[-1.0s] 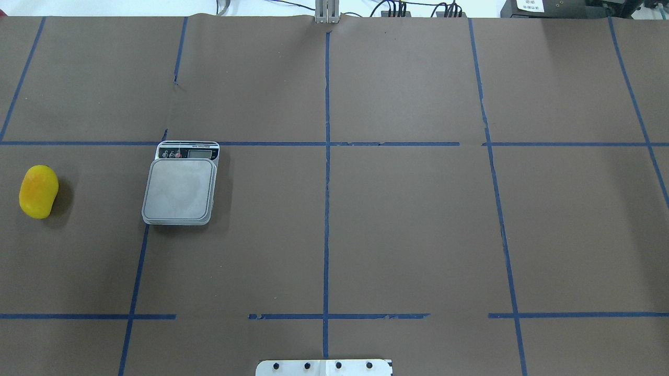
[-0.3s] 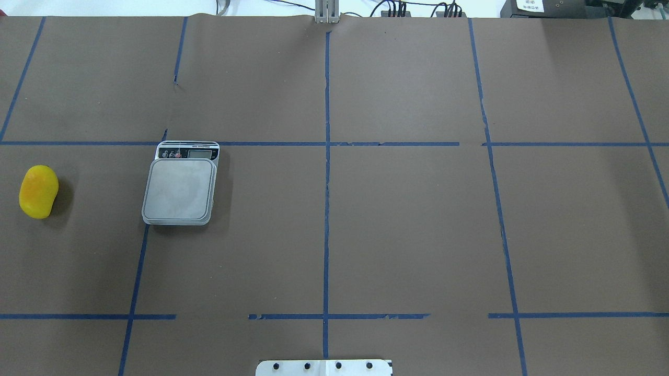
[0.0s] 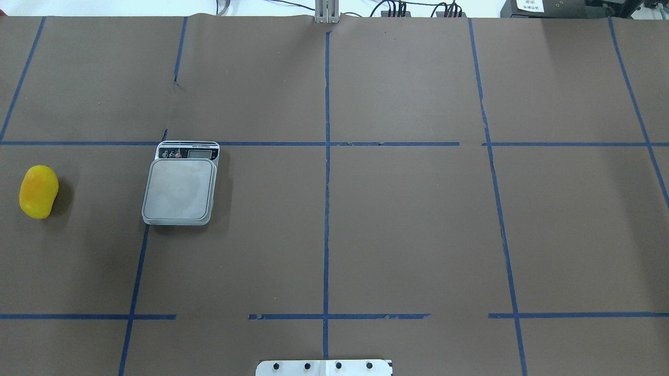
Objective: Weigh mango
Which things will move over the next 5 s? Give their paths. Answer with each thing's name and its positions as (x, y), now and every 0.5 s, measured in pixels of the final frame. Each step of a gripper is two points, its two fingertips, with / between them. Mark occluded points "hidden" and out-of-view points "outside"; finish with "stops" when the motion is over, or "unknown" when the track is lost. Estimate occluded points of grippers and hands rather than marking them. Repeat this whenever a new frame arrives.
yellow mango: (39, 191) (39, 191) (39, 191) (42, 189) (62, 171) (153, 177) (169, 177) stops
robot's left gripper: outside outside/(31, 168) (17, 182)/(54, 181) (29, 182)/(55, 182) (74, 153)/(101, 149) (150, 172)/(175, 167) (156, 174)/(189, 168) (76, 127)/(118, 125) outside outside outside

